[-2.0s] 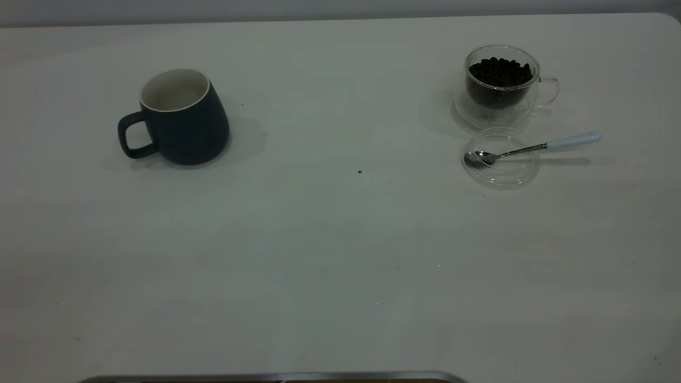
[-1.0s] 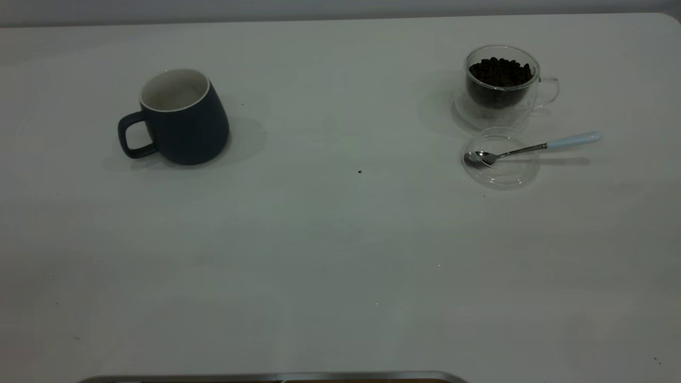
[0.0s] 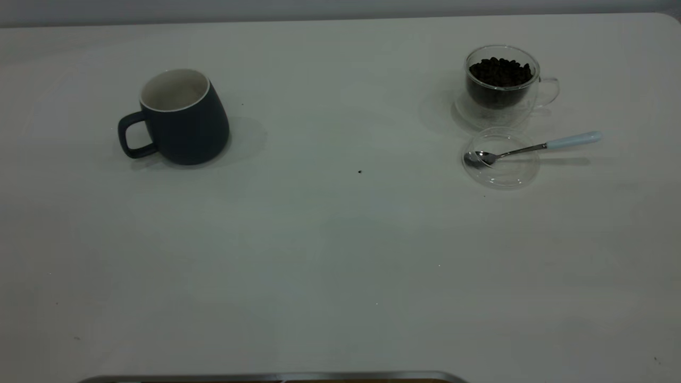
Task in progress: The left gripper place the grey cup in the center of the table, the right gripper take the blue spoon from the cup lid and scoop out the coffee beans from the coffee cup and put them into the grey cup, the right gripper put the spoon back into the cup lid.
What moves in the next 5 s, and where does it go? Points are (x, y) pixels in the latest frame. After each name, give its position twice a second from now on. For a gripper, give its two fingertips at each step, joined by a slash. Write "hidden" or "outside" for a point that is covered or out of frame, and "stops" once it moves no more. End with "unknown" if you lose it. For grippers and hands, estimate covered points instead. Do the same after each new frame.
dark grey mug: (180, 118) (180, 118) (180, 118) (180, 118) (180, 117) (248, 114) (308, 117) (316, 119) stops
robot's left gripper: outside outside outside (44, 55)/(49, 86) (133, 73)/(131, 105) (213, 77)/(207, 111) (282, 69)/(274, 106) outside outside outside outside

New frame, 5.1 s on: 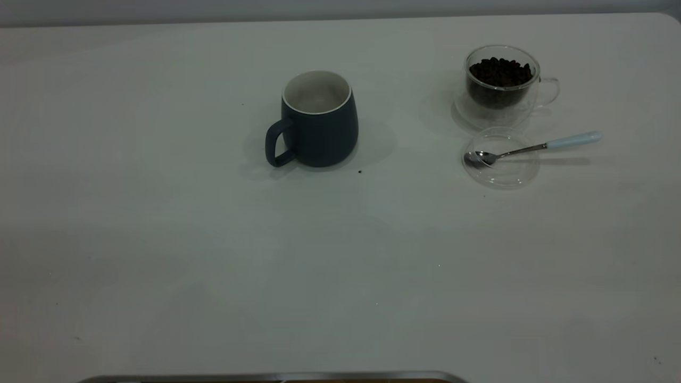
blue-handled spoon: (533, 148) (533, 148) (533, 148) (533, 148) (533, 148) (533, 148) (533, 148) (533, 148) (533, 148) (522, 144) (509, 136)
clear glass lid: (502, 159) (502, 159) (502, 159) (502, 159) (502, 159) (502, 159) (502, 159) (502, 159) (502, 159) (491, 158) (479, 160)
robot's right gripper: outside outside outside outside outside (602, 0)/(669, 23) (573, 53)/(616, 79) (584, 109)/(623, 132) (567, 128)/(600, 146) (543, 125)/(568, 141) (544, 126)/(550, 132)

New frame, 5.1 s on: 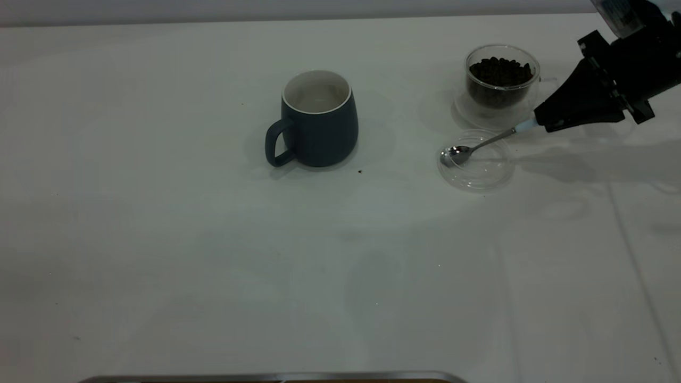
blue-handled spoon: (505, 134) (545, 75) (556, 36) (553, 42) (549, 55) (549, 53) (553, 46) (558, 41) (561, 32) (561, 40) (559, 49)
robot's right gripper: (543, 122)/(547, 126) (590, 52)/(596, 55) (583, 7)/(590, 9) (572, 30)/(579, 33) (573, 48)/(579, 52) (582, 37)/(587, 43) (587, 35)/(592, 41) (595, 28)/(599, 34) (601, 21)/(604, 28) (600, 23)/(603, 30) (592, 36)/(596, 44)

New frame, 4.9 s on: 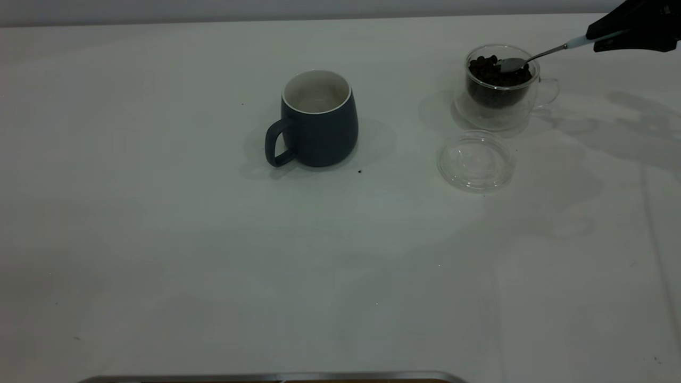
blue-handled spoon: (560, 49) (555, 51) (549, 54) (538, 56) (547, 52) (549, 48) (530, 42) (469, 46) (407, 49) (382, 55) (380, 30)
spoonful of coffee beans: (494, 72) (494, 72) (492, 71) (487, 66) (489, 63) (488, 59) (470, 53) (410, 56) (350, 60) hidden hidden
robot's right gripper: (592, 37)/(596, 44) (586, 36)/(590, 44) (580, 54)/(584, 61) (568, 48)/(571, 56) (581, 46)/(583, 54) (586, 44)/(588, 52) (582, 31)/(583, 40) (534, 20)/(535, 29) (443, 32)/(445, 41) (411, 50)/(415, 56) (413, 45)/(417, 45)

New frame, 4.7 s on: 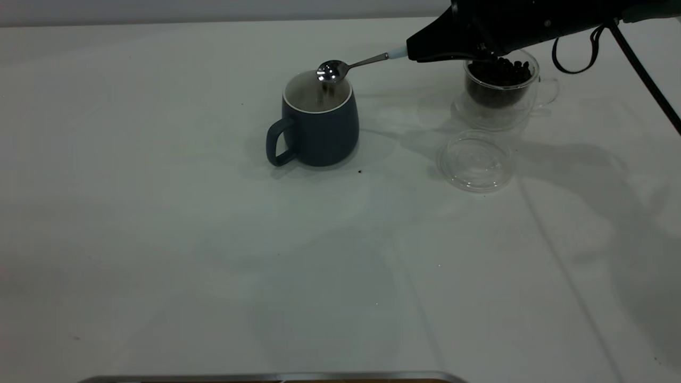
blue-handled spoon: (379, 59) (386, 9) (509, 0) (642, 1) (581, 39) (517, 71) (516, 97) (515, 129) (513, 148) (510, 154) (510, 162)
robot's right gripper: (413, 50)/(417, 52) outside outside outside outside (545, 41)/(553, 47) (546, 87)/(552, 94) (556, 129)/(560, 136) (536, 142)/(540, 149) (525, 129)/(550, 167) (539, 137)/(570, 180)

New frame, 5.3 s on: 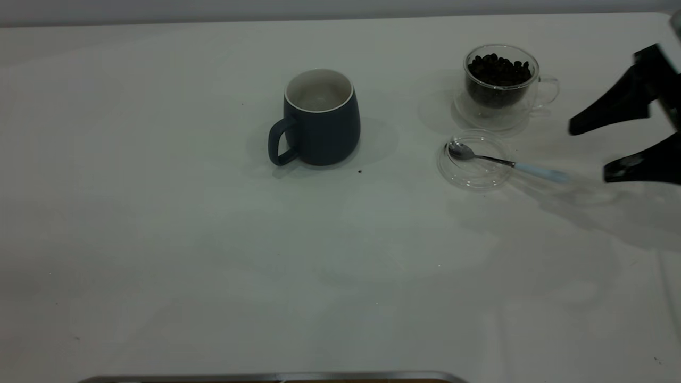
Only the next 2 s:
robot's right gripper: (573, 131)/(605, 177) (662, 6)/outside outside outside outside

